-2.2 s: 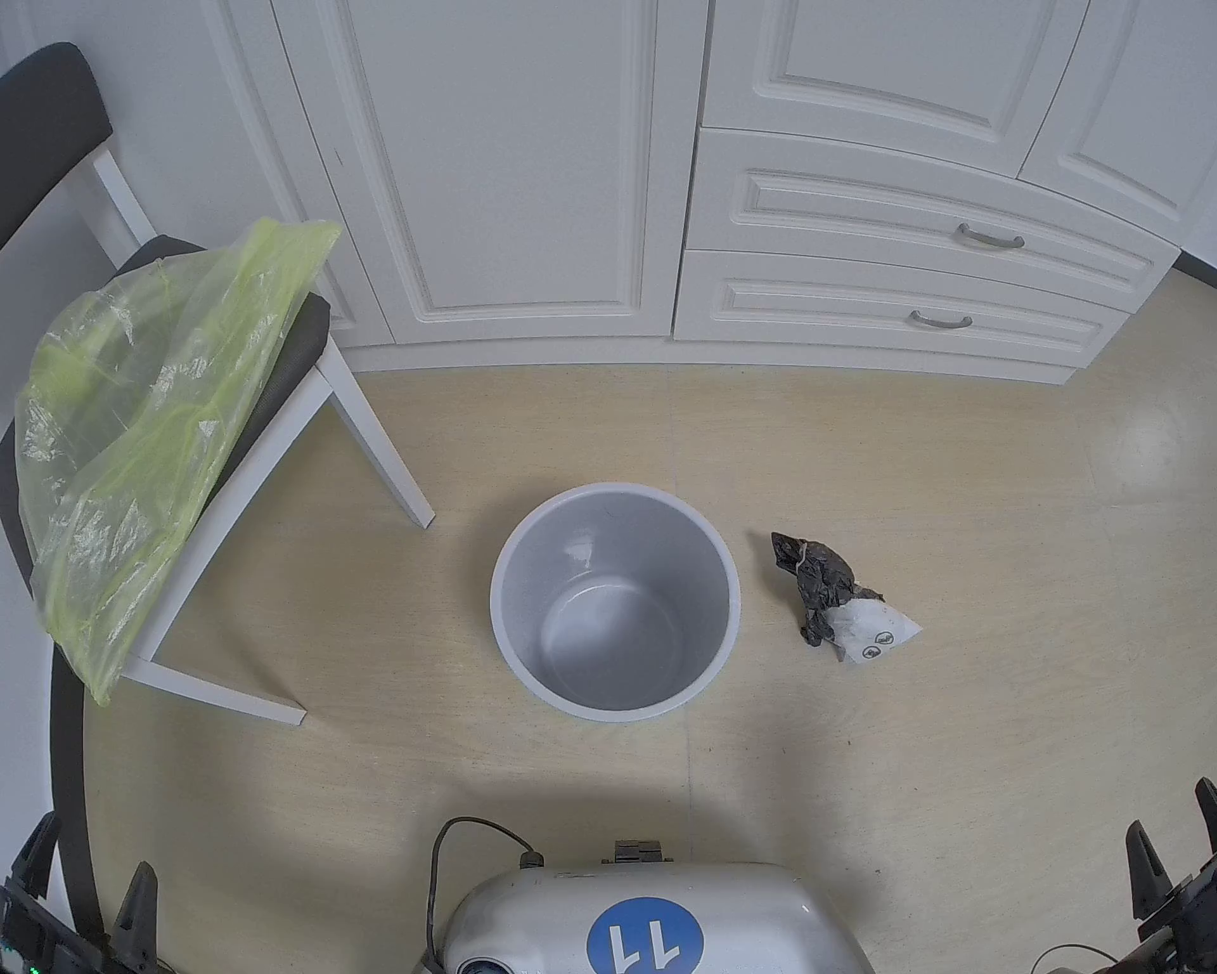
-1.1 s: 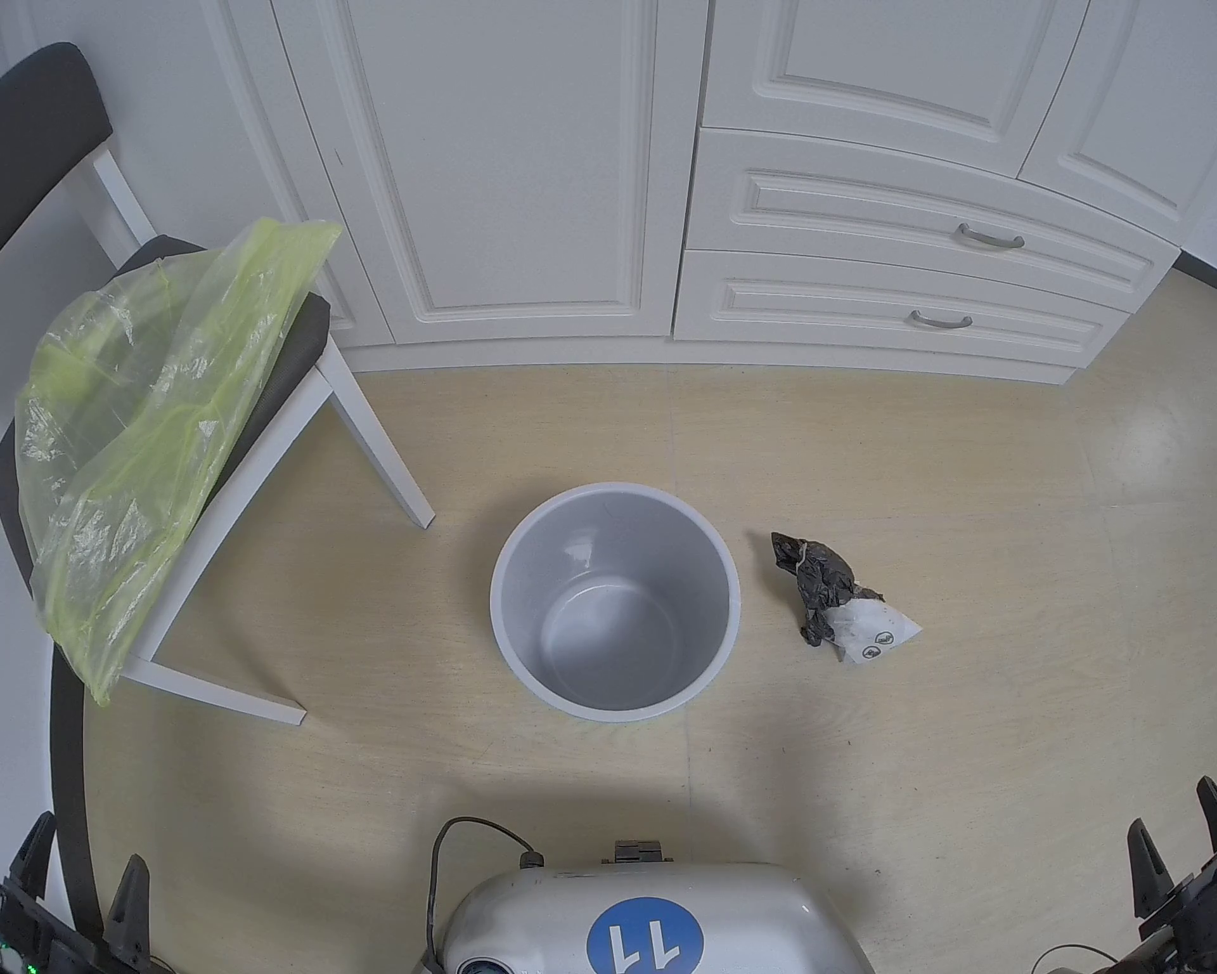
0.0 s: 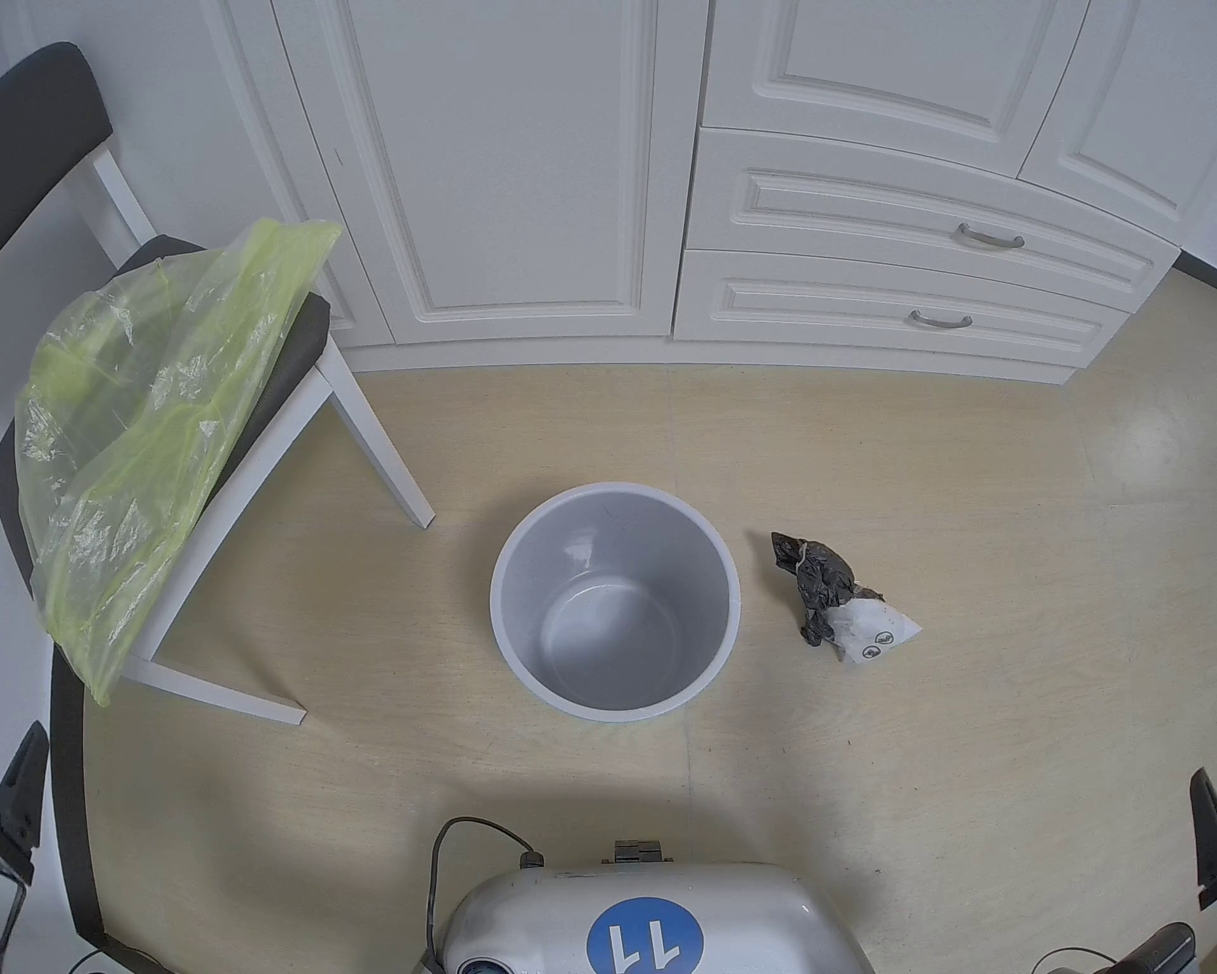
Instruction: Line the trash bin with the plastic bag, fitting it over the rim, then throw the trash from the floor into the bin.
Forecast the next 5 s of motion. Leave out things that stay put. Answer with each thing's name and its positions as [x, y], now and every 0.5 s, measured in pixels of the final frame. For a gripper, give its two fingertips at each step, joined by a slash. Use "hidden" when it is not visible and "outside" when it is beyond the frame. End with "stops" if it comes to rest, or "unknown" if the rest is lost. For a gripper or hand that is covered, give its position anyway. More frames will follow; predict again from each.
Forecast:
yellow plastic bag: [144, 424] [144, 424] [144, 424] [137, 398] [135, 398] [135, 398] [135, 398] [132, 396] [120, 396] [112, 396] [110, 398]
robot's left gripper: outside/[39, 732] outside/[85, 636] [24, 525]/[114, 589] outside/[46, 520] [13, 437]/[89, 480] [69, 378]/[166, 429] [152, 361]/[246, 423] [128, 339]/[216, 389] [103, 326]/[188, 373] [101, 313]/[185, 364] [92, 321]/[174, 366]
robot's right gripper: [1194, 778]/outside [1175, 590]/outside [1144, 576]/[1198, 560] [1162, 563]/[1214, 547] [1176, 549]/outside [1184, 544]/outside [1180, 552]/outside stops

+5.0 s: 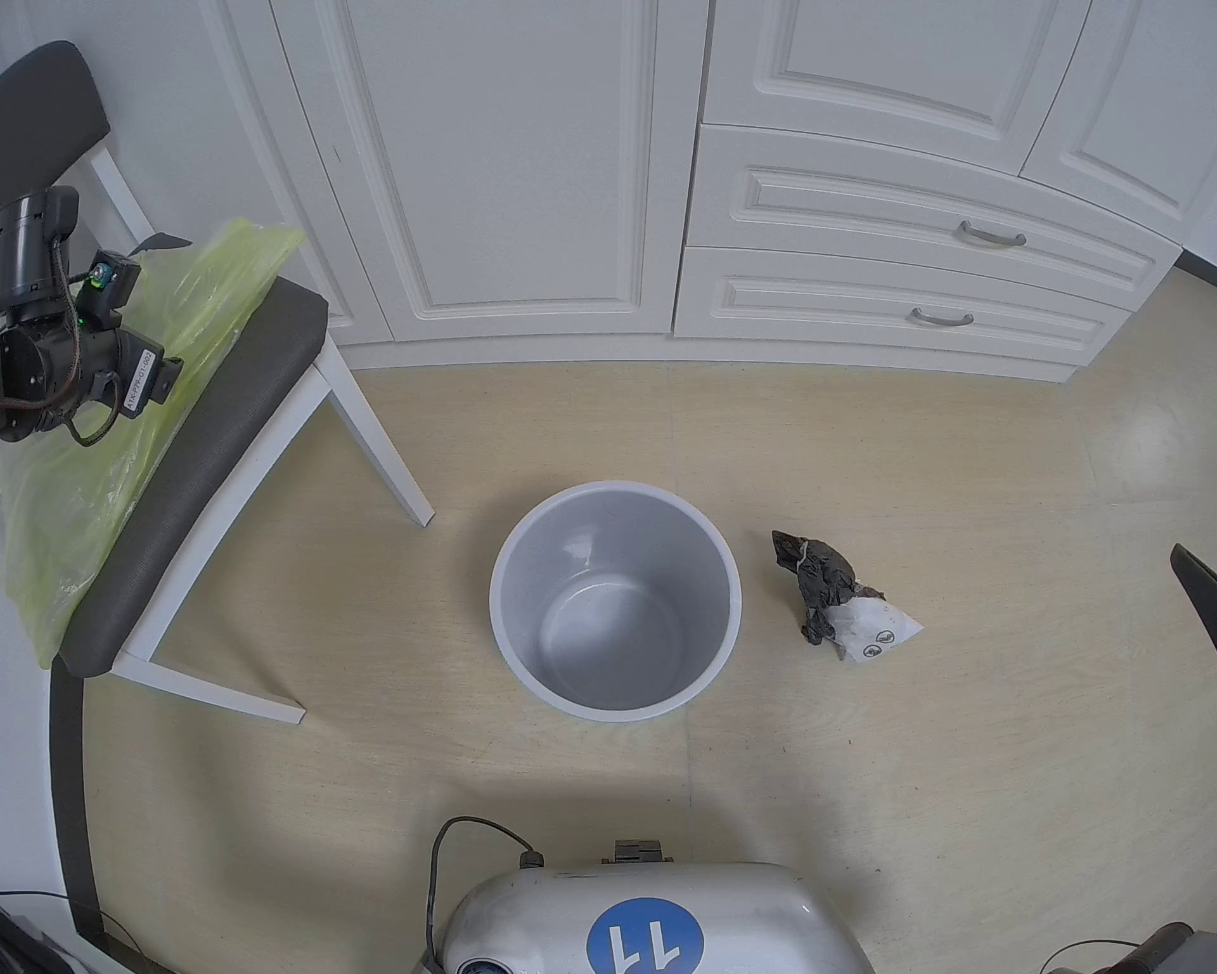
yellow plastic bag: [110, 398] [114, 398] [110, 398] [105, 398] [91, 401] [78, 467] [51, 498] [66, 503] [128, 500] [192, 508] [255, 511]
robot's left gripper: [92, 321]/[174, 366] [112, 311]/[194, 366] [121, 288]/[197, 350] [142, 342]/[167, 365] [146, 359]/[151, 362] [104, 438]/[109, 437] [41, 459]/[46, 456] [36, 421]/[40, 418] [47, 332]/[49, 329] [1, 321]/[1, 318] [113, 338]/[113, 335]
robot's right gripper: [1176, 557]/outside [1177, 557]/outside [1180, 557]/outside [1180, 563]/outside [1181, 571]/outside [1163, 604]/[1216, 565] [1146, 621]/[1203, 576] [1068, 614]/[1131, 555] [933, 609]/[1005, 533] [817, 727]/[892, 607] [606, 678]/[750, 602]

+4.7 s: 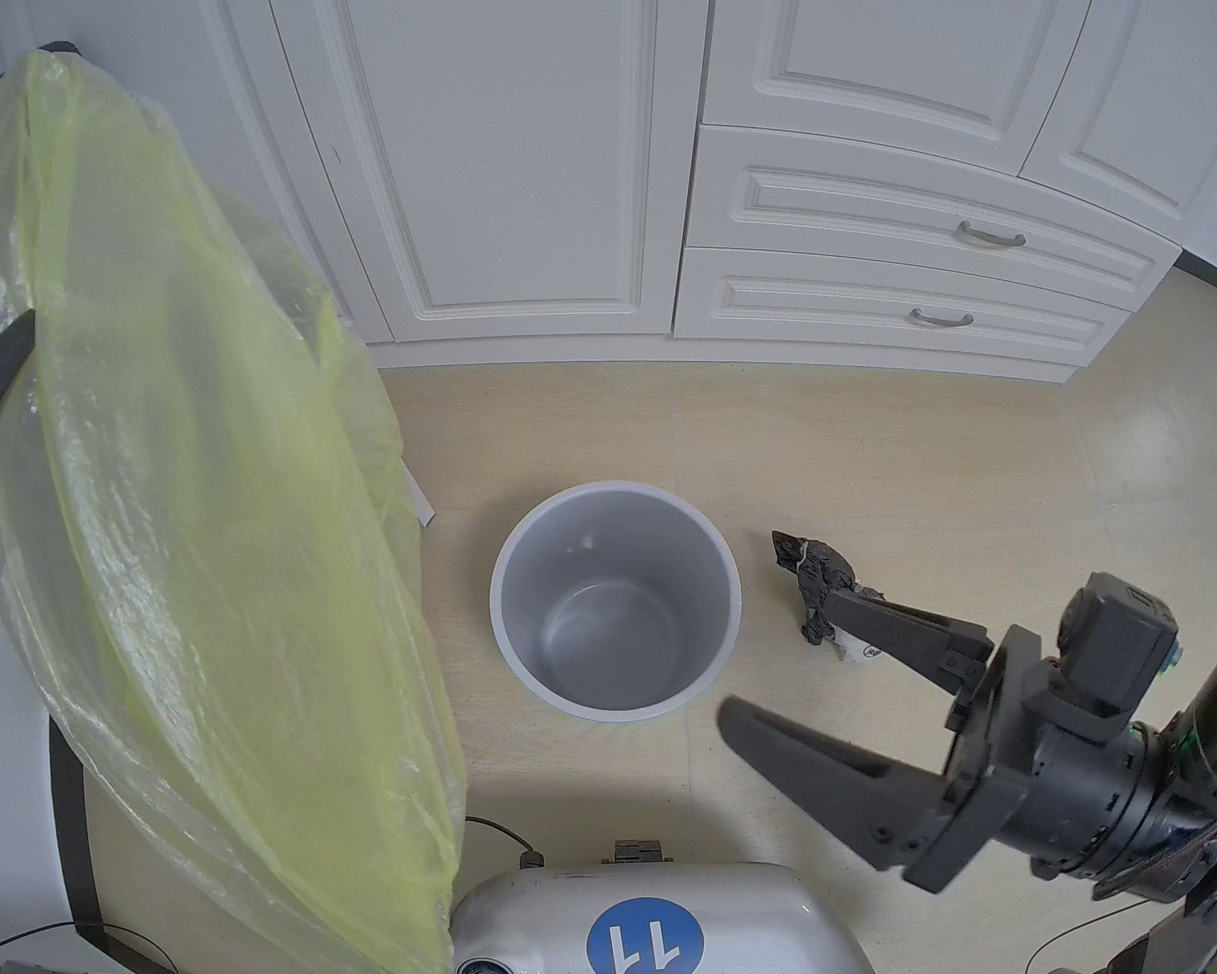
yellow plastic bag: [222, 527] [277, 501] [310, 481] [329, 465] [344, 486] [328, 469] [323, 463] [331, 465] [353, 462] [397, 479] [465, 486]
robot's left gripper: [34, 327]/[33, 324] [178, 354]/[180, 351] [275, 395]/[279, 392] [278, 393]/[282, 391] [266, 386]/[269, 383] [270, 384]/[273, 382] [256, 366]/[260, 363] [253, 366]/[256, 363] [250, 403]/[288, 372] [252, 454]/[329, 418] [247, 541]/[296, 560]
robot's right gripper: [734, 723]/[834, 613] [506, 698]/[675, 609] [377, 761]/[560, 684] [376, 650]/[550, 630] [515, 539]/[666, 537] [415, 665]/[574, 646] [359, 702]/[507, 687] [437, 692]/[459, 689] [468, 628]/[476, 627] [490, 581]/[498, 581] [533, 501]/[541, 502]

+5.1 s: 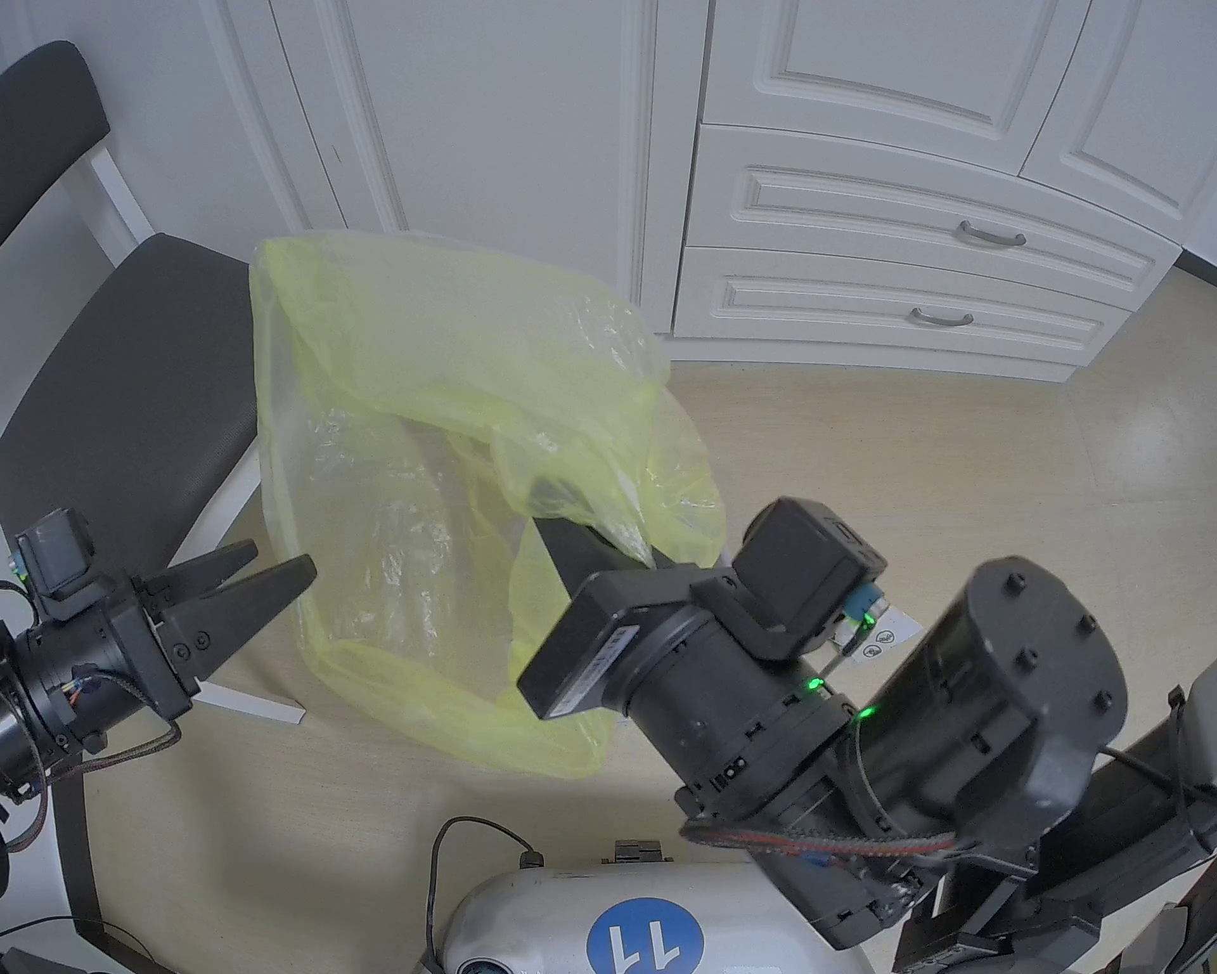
yellow plastic bag: [479, 487] [524, 531] [567, 656] [600, 695] [637, 666] [610, 753] [564, 795] [567, 789] [541, 767] [564, 752] [588, 737]
robot's left gripper: [251, 550]/[303, 567] [267, 490]/[310, 459] [290, 497]/[320, 456] [321, 586]/[347, 588] [344, 662]/[374, 700] [338, 652]/[367, 683] [340, 660]/[374, 670] [355, 670]/[366, 673] [335, 643]/[337, 644] [296, 627]/[296, 632] [367, 715]/[367, 722]
robot's right gripper: [534, 495]/[543, 496] [538, 519]/[549, 518] [624, 695]/[634, 689] [708, 649]/[717, 643] [689, 685]/[699, 677] [623, 817]/[633, 807] [627, 870]/[637, 859] [625, 894]/[635, 882] [635, 802]/[644, 794] [668, 775]/[676, 769] [739, 747]/[746, 741]

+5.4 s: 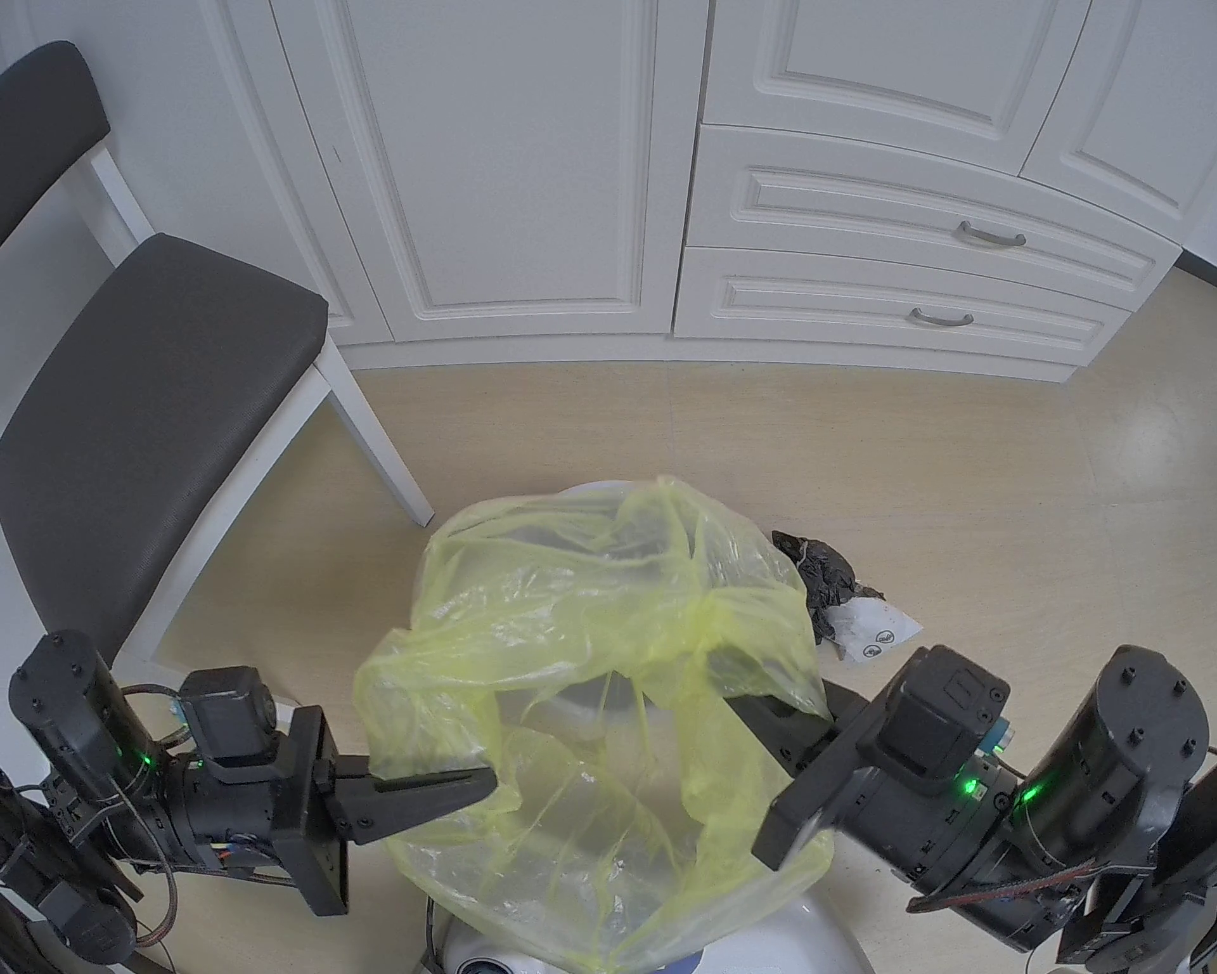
yellow plastic bag: [607, 725] [608, 663] [610, 632] [611, 608] [618, 594] [643, 599] [637, 557] [646, 576] [640, 605] [637, 616] [642, 607]
robot's left gripper: [484, 776]/[486, 782] [554, 643]/[558, 646] [580, 504]/[584, 503] [569, 521]/[573, 520] [567, 537]/[572, 536] [577, 554]/[580, 552] [508, 527]/[512, 525] [503, 570]/[508, 569] [502, 588]/[506, 587] [502, 574]/[507, 573] [508, 559]/[512, 558]
robot's right gripper: [714, 669]/[722, 663] [669, 648]/[676, 643] [694, 541]/[700, 539] [675, 568]/[681, 567] [680, 565]/[685, 563] [728, 545]/[732, 544] [761, 506]/[766, 506] [796, 526]/[800, 525] [768, 587]/[773, 585] [759, 629]/[842, 577] [745, 609]/[831, 561]

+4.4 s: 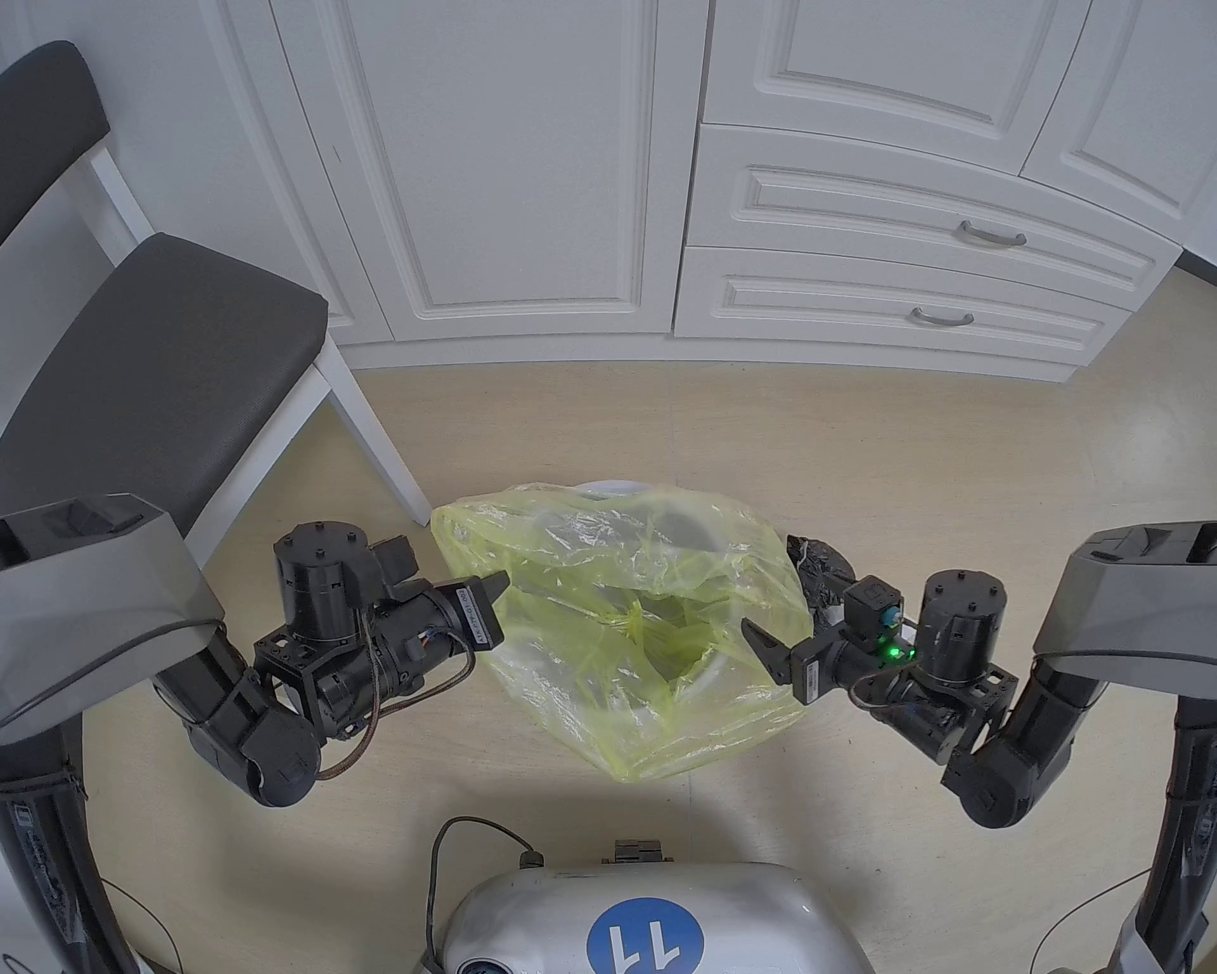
yellow plastic bag: [635, 618] [643, 607] [639, 608] [635, 610] [635, 603] [638, 589] [640, 580] [638, 587] [634, 592] [629, 597] [595, 609]
robot's left gripper: [501, 579]/[506, 578] [508, 559]/[513, 558] [479, 619]/[485, 619] [434, 602]/[524, 605] [445, 580]/[533, 579] [430, 523]/[504, 485] [439, 508]/[503, 459] [426, 544]/[489, 498] [398, 545]/[469, 504] [407, 553]/[487, 522] [436, 596]/[525, 583]
robot's right gripper: [749, 627]/[825, 584] [751, 610]/[837, 560] [736, 597]/[823, 558] [726, 567]/[816, 536] [720, 556]/[809, 528] [714, 495]/[799, 490] [735, 472]/[816, 475] [742, 504]/[820, 502] [745, 520]/[825, 513] [687, 637]/[769, 603] [593, 757]/[678, 706]

